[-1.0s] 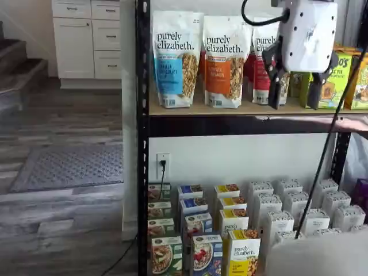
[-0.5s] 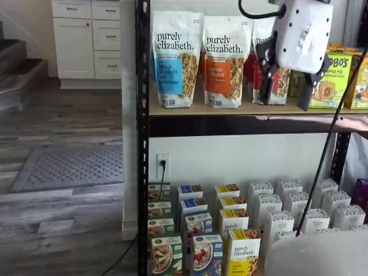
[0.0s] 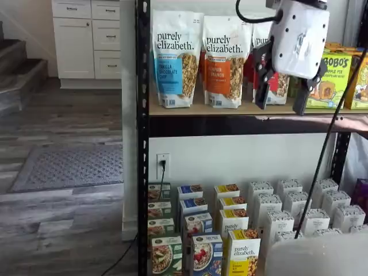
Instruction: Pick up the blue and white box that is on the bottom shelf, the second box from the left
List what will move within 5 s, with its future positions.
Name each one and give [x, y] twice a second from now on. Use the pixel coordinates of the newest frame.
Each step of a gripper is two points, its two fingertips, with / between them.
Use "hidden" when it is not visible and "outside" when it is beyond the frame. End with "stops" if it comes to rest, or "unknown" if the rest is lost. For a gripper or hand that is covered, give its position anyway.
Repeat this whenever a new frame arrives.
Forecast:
robot gripper: [262, 109]/[300, 115] [258, 128]/[295, 132] [250, 140]/[284, 144] [239, 149]/[272, 153] [227, 164]/[260, 167] [214, 179]/[246, 181] [214, 193]/[244, 195] [216, 202]/[245, 205] [215, 210]/[243, 213] [214, 217]/[241, 220] [212, 222]/[239, 224]

